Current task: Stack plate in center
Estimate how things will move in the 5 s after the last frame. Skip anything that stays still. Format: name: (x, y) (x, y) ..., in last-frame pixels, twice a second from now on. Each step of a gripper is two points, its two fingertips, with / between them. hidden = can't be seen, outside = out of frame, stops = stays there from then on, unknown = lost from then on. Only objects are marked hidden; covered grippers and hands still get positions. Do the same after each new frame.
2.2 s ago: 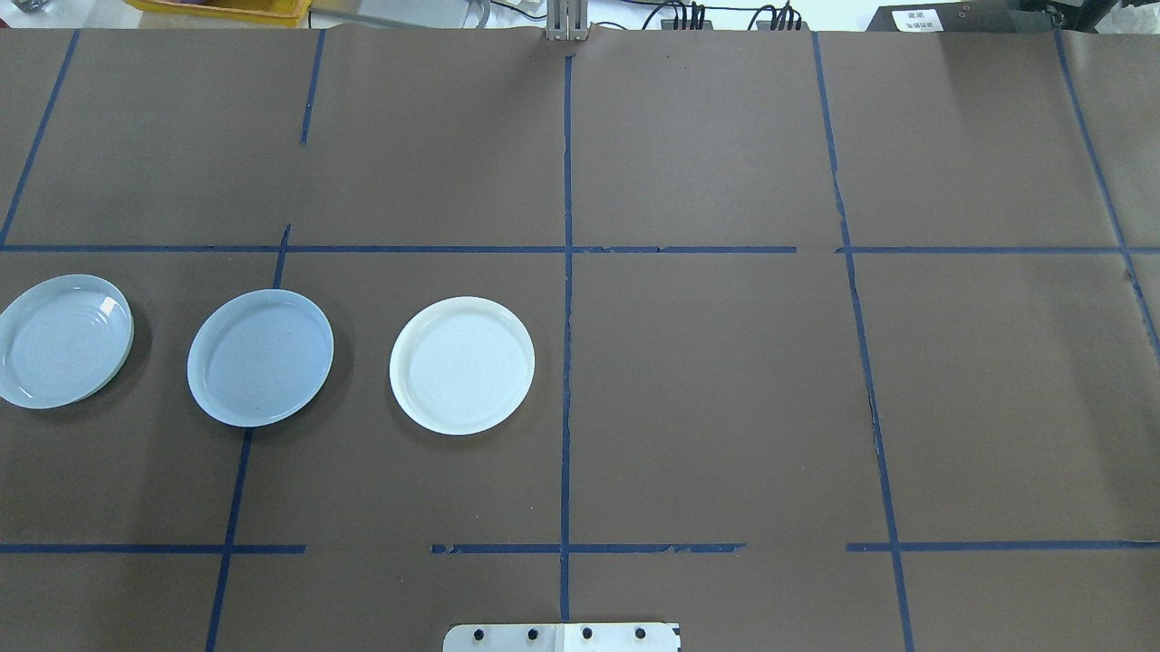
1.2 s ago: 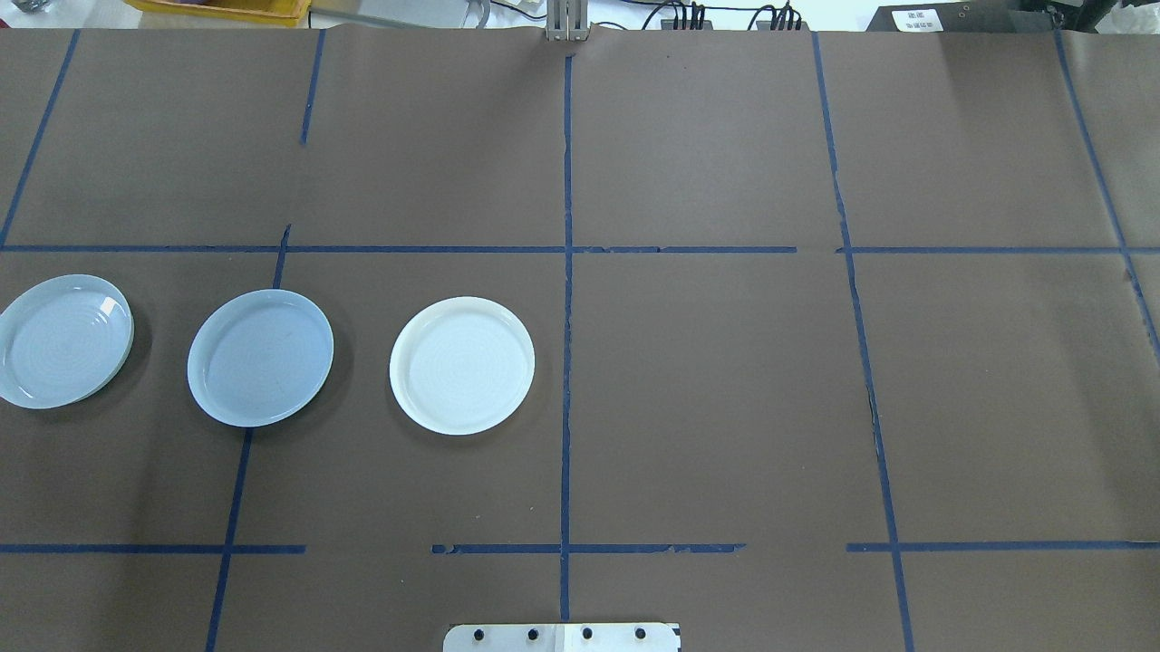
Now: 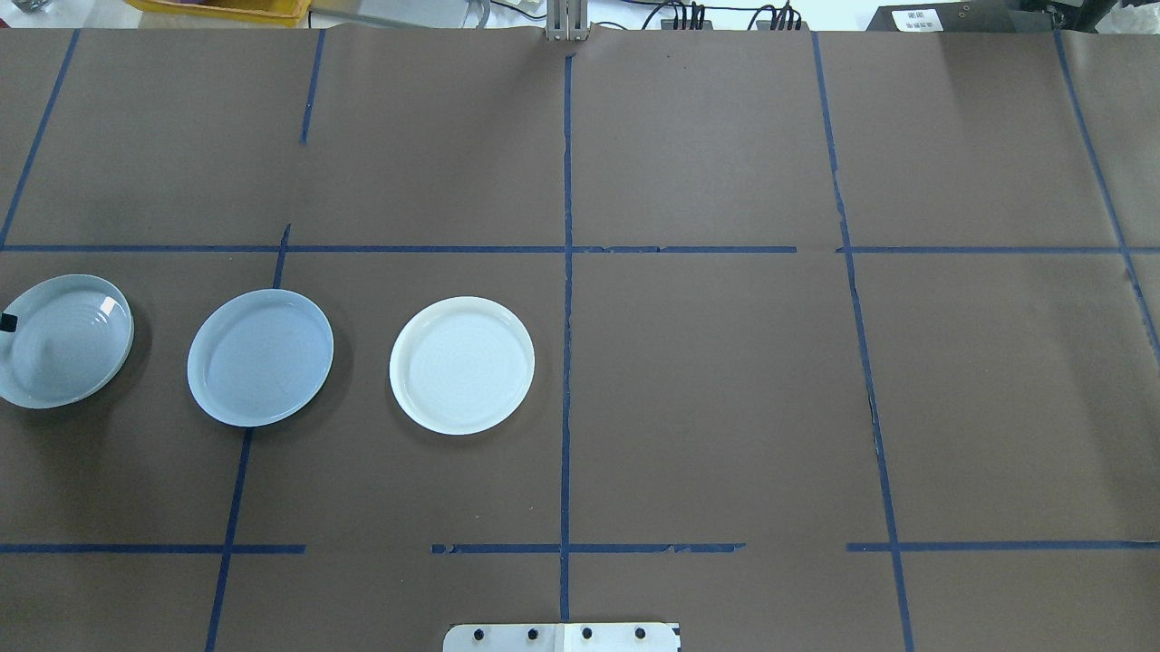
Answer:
light blue plate: (63, 340) (66, 344) (68, 349) (84, 350) (129, 298) (212, 311) (247, 328) (257, 348) stops
robot gripper: (16, 324)/(0, 337) (16, 333)/(3, 342) (16, 346)/(7, 350) (32, 346)/(22, 350) (71, 306)/(62, 310) (152, 326)/(143, 329) (187, 339)/(178, 343) (228, 326)/(186, 347) (319, 330)/(262, 362) (402, 353)/(345, 386) (419, 368)/(387, 388)

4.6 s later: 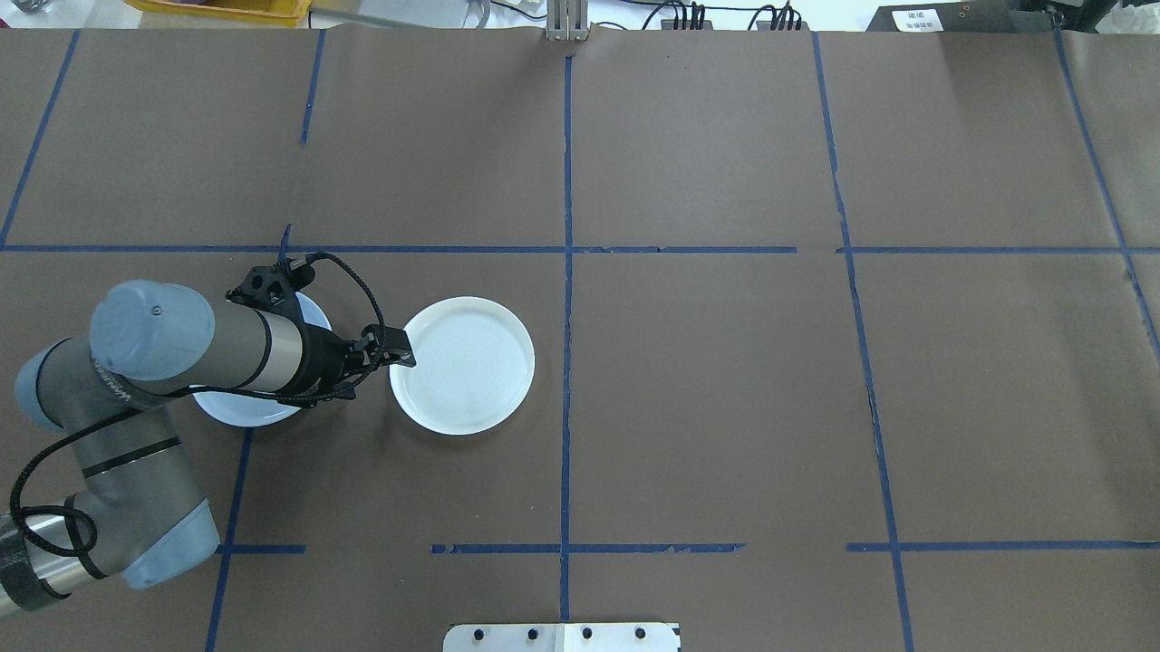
white plate: (462, 366) (462, 366) (465, 368) (465, 371) (385, 345) (307, 324) (244, 340) (250, 350) stops
robot gripper: (415, 359)/(359, 391) (420, 370)/(394, 388) (414, 384)/(400, 392) (405, 396)/(400, 396) (320, 360)/(313, 362) (238, 331)/(229, 334) (179, 342)/(170, 344) (183, 349)/(164, 355) (175, 342)/(140, 351) (97, 293)/(34, 302) outside

